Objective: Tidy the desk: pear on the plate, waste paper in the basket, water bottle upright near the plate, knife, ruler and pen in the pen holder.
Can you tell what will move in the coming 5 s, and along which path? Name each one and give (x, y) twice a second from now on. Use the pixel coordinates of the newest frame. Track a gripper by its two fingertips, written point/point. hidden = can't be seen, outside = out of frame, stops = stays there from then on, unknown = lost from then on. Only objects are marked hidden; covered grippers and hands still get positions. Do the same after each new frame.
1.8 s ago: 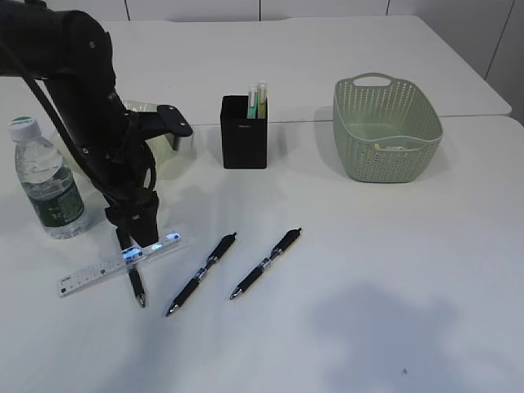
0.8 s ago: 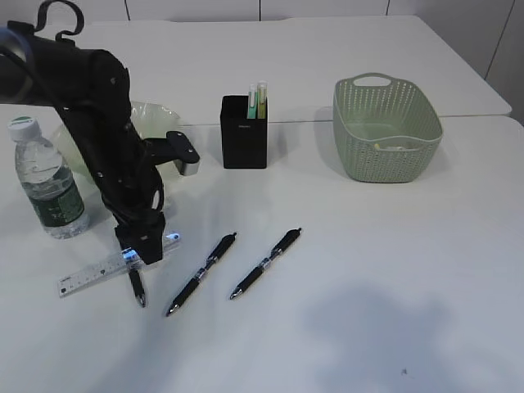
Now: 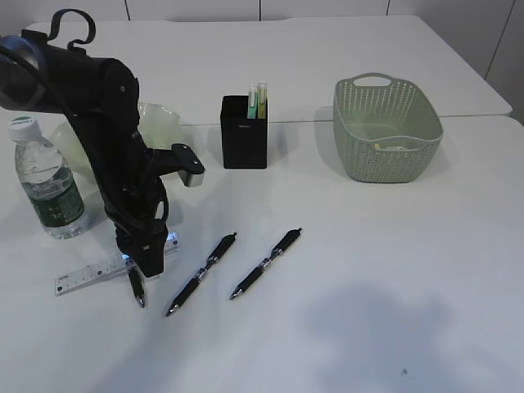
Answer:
robot's left gripper: (145, 243)/(154, 267) (148, 240)/(158, 264) (153, 234)/(162, 256) (148, 231)/(156, 253) (155, 233)/(163, 257) (154, 233)/(162, 256) (153, 231)/(161, 255) (157, 226)/(166, 250) (156, 232)/(165, 255) (154, 242)/(163, 266) (156, 246)/(161, 260)

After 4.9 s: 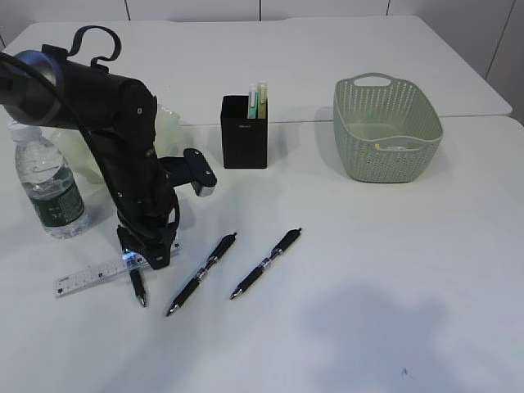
clear plastic ruler: (118, 266) (120, 266) (126, 256) (145, 218) (183, 168) (206, 121) (218, 78) (220, 48) (229, 48) (233, 55) (236, 68)
robot's left gripper: (156, 246)/(161, 260) (156, 246)/(161, 260) (162, 234)/(168, 248) (168, 205)/(175, 219) (207, 135)/(218, 146) (224, 95)/(237, 104) (226, 38)/(243, 44) outside/(231, 0) (231, 1)/(250, 5) (225, 5)/(244, 7) (230, 16)/(248, 18)

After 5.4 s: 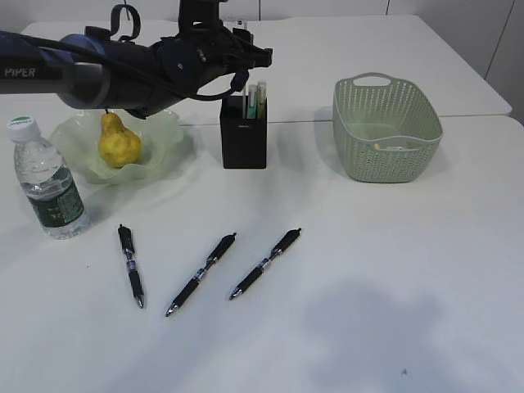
clear plastic ruler: (238, 79) (239, 86) (240, 94) (241, 102) (252, 115) stops
robot's left gripper: (233, 37)/(250, 38) (233, 49)/(250, 51) (234, 62)/(250, 64) (234, 62)/(250, 64) (229, 62)/(255, 64) (230, 61)/(259, 64) (239, 40)/(268, 47) (238, 45)/(266, 57) (215, 88)/(238, 103) (177, 140)/(193, 158) (130, 150)/(151, 167)

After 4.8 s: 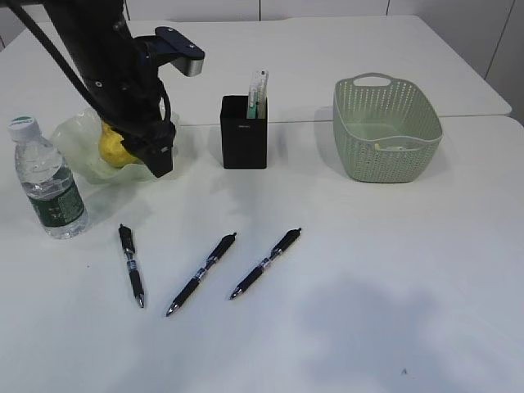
robot's left gripper: (147, 149)/(164, 167) (122, 159)/(148, 170) (137, 167)/(165, 173) (118, 185)/(147, 192) (85, 171)/(116, 179) (60, 176)/(92, 184) (65, 210)/(99, 215) (97, 214)/(130, 214) (111, 209)/(143, 200) (121, 240)/(153, 231) (115, 249)/(146, 242)

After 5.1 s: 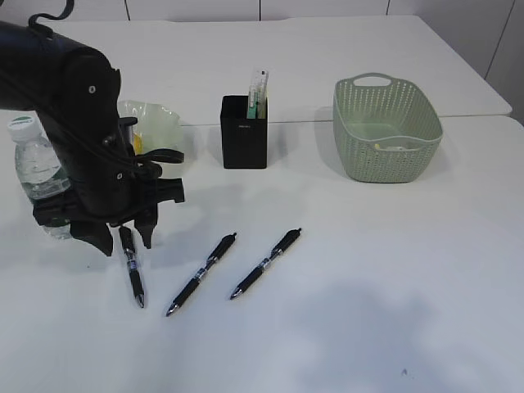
robot's left gripper: (114, 246)/(144, 239) (108, 227)/(137, 219) (117, 246)/(145, 238) (118, 242)/(145, 234) (119, 240)/(145, 232) (115, 241)/(140, 234) (119, 246)/(142, 239) (119, 248)/(140, 242) (123, 246)/(136, 242) (126, 246)/(136, 243) (127, 244)/(133, 242)

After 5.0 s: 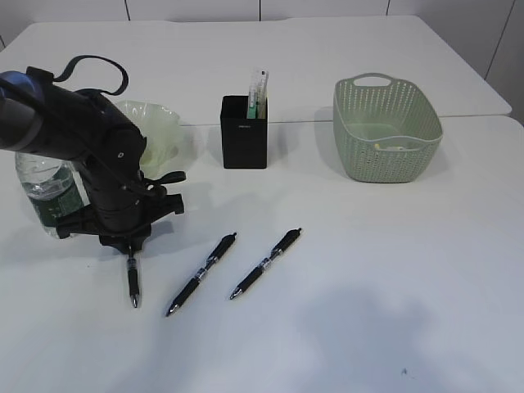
black pen: (132, 264) (141, 257) (169, 222) (177, 187) (188, 158) (205, 130) (225, 115) (271, 83) (252, 58) (241, 39) (242, 49)
robot's left gripper: (128, 244)/(134, 242) (134, 239)/(140, 238) (164, 200)/(169, 199) (174, 165)/(180, 164) (180, 137)/(186, 137) (209, 105)/(215, 106) (230, 89)/(235, 90) (274, 60)/(279, 61) (253, 35)/(258, 35) (240, 10)/(244, 10) (245, 27)/(249, 27)

